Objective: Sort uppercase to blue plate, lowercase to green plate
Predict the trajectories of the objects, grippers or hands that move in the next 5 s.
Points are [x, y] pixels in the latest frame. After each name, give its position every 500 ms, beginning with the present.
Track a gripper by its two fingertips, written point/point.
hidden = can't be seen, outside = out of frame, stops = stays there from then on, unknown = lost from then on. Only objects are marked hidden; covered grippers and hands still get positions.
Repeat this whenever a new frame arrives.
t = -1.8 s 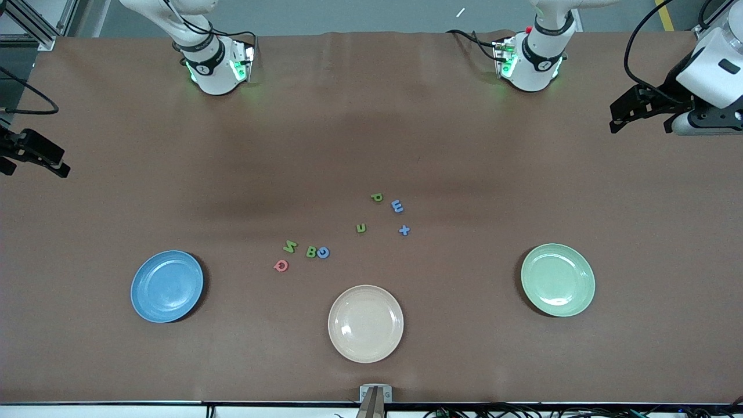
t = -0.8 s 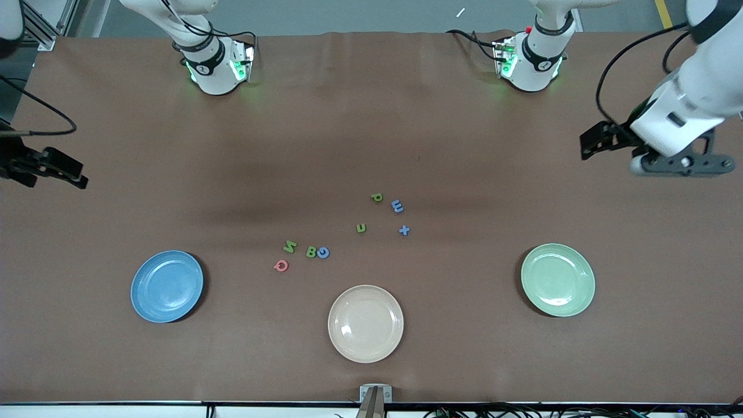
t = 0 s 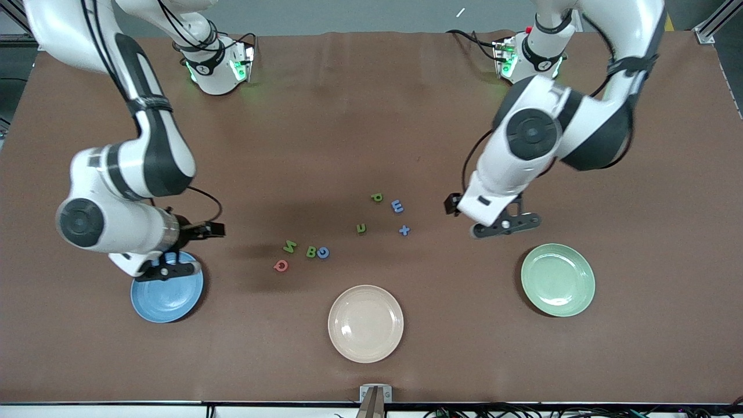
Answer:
green letter N: [290, 246] [290, 246] hidden hidden hidden hidden hidden [215, 279] [184, 284] [161, 284] [158, 282]
robot's left gripper: [456, 213]/[493, 206] [418, 235]/[446, 220] [400, 234]/[419, 218] [397, 233]/[411, 218] [397, 233]/[409, 220] [402, 234]/[411, 224] [404, 236]/[410, 229] [458, 257]/[464, 249] [513, 264]/[519, 257] [551, 270]/[559, 265] [550, 276]/[567, 267]
robot's right gripper: [185, 238]/[220, 233] [258, 244]/[291, 247] [265, 244]/[295, 248] [273, 243]/[303, 246] [275, 242]/[302, 245] [282, 243]/[297, 244] [284, 244]/[295, 245] [239, 268]/[251, 268] [181, 280]/[193, 278] [151, 281]/[163, 278] [149, 284]/[166, 280]

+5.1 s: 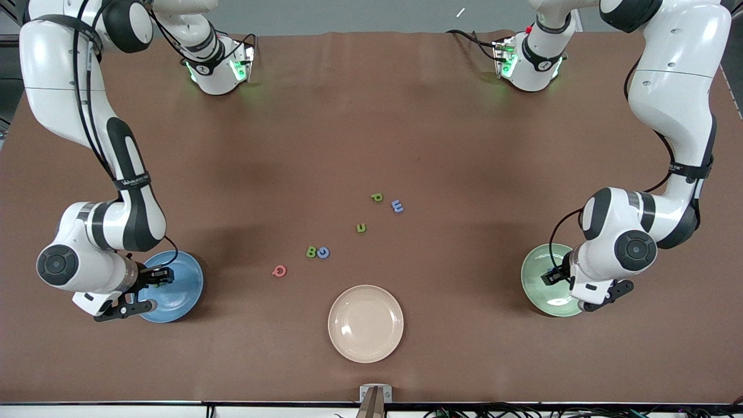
robot's left gripper: [548, 277]/[568, 266] [490, 272]/[519, 259] [420, 243]/[446, 232] [402, 226]/[421, 216] [386, 217]/[403, 207] [389, 212]/[403, 203] [392, 209]/[399, 205] [402, 223]/[409, 219] [443, 259]/[451, 253] [499, 276]/[506, 271] [546, 283]/[555, 279]
robot's right gripper: [148, 285]/[169, 280] [162, 290]/[192, 282] [187, 287]/[221, 281] [221, 277]/[254, 276] [241, 269]/[273, 271] [258, 269]/[288, 270] [262, 271]/[291, 273] [270, 271]/[288, 272] [271, 272]/[284, 273] [228, 285]/[242, 285] [186, 294]/[200, 292]

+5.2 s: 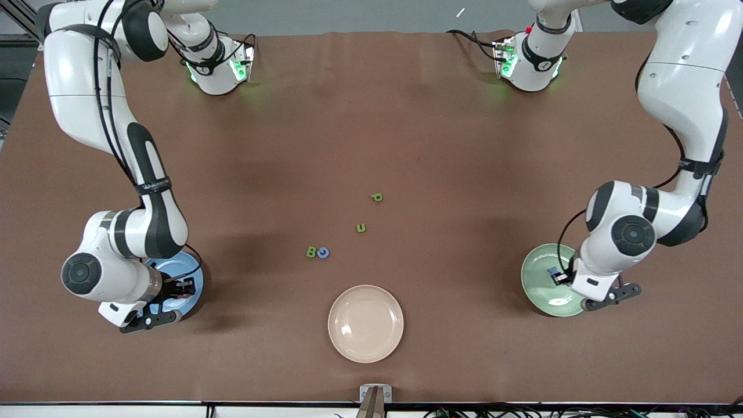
robot's left gripper: [562, 282]/[571, 278] [577, 278]/[586, 275] [567, 279]/[588, 272] [509, 268]/[539, 256] [439, 242]/[466, 230] [397, 222]/[417, 209] [379, 210]/[396, 198] [374, 205]/[388, 192] stops
robot's right gripper: [178, 295]/[192, 292] [163, 295]/[183, 289] [186, 288]/[214, 282] [238, 270]/[266, 268] [289, 248]/[314, 258] [315, 243]/[335, 259] [315, 242]/[335, 257] [320, 244]/[333, 254] [323, 246]/[331, 252] [323, 247]/[331, 253] [314, 252]/[322, 258]

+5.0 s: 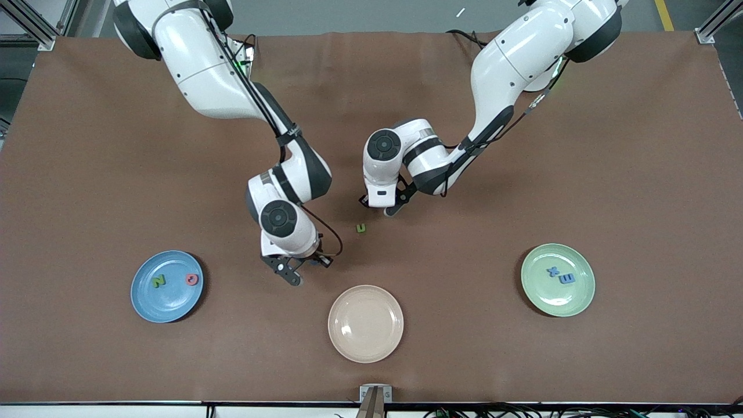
green letter B: hidden [311, 252] [311, 252] [311, 252] [311, 252] [311, 252] [311, 252] hidden [309, 255] [303, 259] [243, 277]
robot's left gripper: [371, 202]/[383, 191] [371, 201]/[380, 193] [373, 202]/[379, 195] [389, 220]/[395, 213] [438, 248]/[446, 242] [514, 274]/[523, 269] [551, 274]/[560, 271] [542, 277]/[552, 274] [531, 281]/[551, 276] [500, 277]/[529, 266] [432, 256]/[460, 247]
robot's right gripper: [314, 252]/[322, 258] [256, 268]/[266, 272] [181, 276]/[192, 276] [166, 274]/[178, 273] [166, 277]/[191, 273] [224, 264]/[250, 264] [281, 252]/[306, 255] [297, 250]/[321, 254] [308, 250]/[319, 251] [299, 255]/[307, 257] [242, 274]/[252, 275]

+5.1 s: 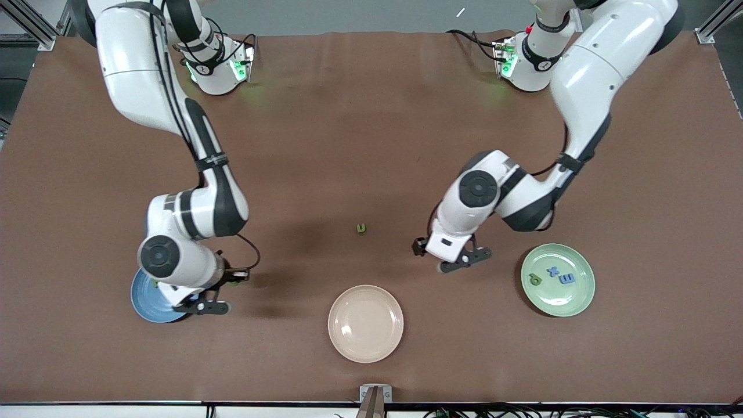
green letter B: [233, 280] [170, 285] [171, 294] stops
robot's left gripper: [421, 253]/[449, 244] [377, 248]/[403, 239] [360, 237]/[384, 231] [354, 232]/[376, 227] [352, 232]/[372, 228] [359, 230]/[367, 228] [383, 245]/[392, 243] [443, 277]/[452, 274] [525, 285]/[535, 283] [561, 292]/[571, 291] [553, 294]/[574, 292]
robot's right gripper: [230, 277]/[240, 278] [166, 283]/[176, 282] [149, 286]/[172, 284] [113, 287]/[150, 284] [50, 242]/[95, 236] [0, 205]/[55, 196] [7, 184]/[59, 174] [13, 175]/[65, 169] [27, 161]/[76, 160] [27, 162]/[78, 159] [38, 166]/[86, 165]

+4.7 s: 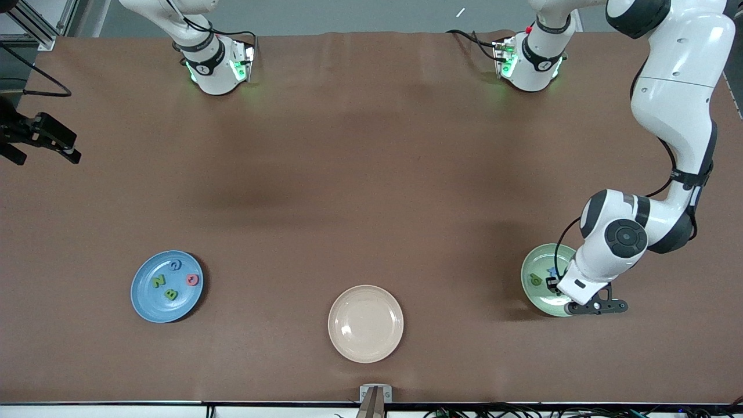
robot's left gripper: [559, 293]/[568, 293] [546, 295]/[577, 294] [553, 281]/[593, 280] [584, 251]/[629, 245] [610, 226]/[659, 217] [610, 203]/[659, 194] [613, 180]/[664, 173] [624, 156]/[674, 150] [621, 143]/[670, 138] [609, 128]/[658, 125] [608, 127]/[658, 124]
robot's right gripper: [28, 162]/[78, 160] [37, 170]/[85, 170] [23, 177]/[73, 177] stops

